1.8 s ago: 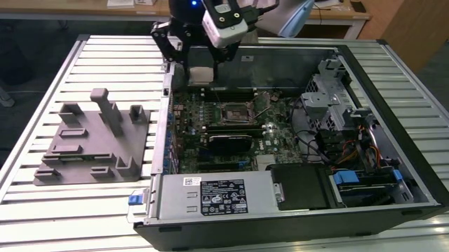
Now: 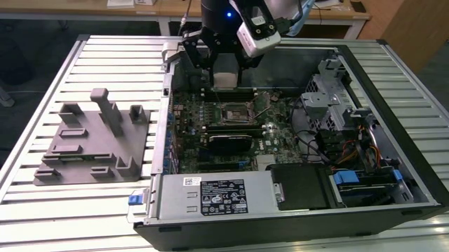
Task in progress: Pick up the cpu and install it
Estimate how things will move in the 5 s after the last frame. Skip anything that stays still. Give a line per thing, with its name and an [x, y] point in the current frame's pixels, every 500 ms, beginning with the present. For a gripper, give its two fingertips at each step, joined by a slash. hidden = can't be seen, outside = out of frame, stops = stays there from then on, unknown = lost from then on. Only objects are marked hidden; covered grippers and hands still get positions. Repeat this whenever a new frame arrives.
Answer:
silver square CPU: [225, 80] [228, 83] [231, 85] [234, 87] [237, 89] [239, 90] [241, 91] [241, 92] stops
gripper: [237, 89]/[215, 89] [238, 92]/[217, 92] [241, 94]/[219, 94] [244, 95]/[223, 96] [246, 96]/[226, 97] [249, 97]/[229, 97] [251, 98]/[230, 98] [250, 99]/[230, 99] stops

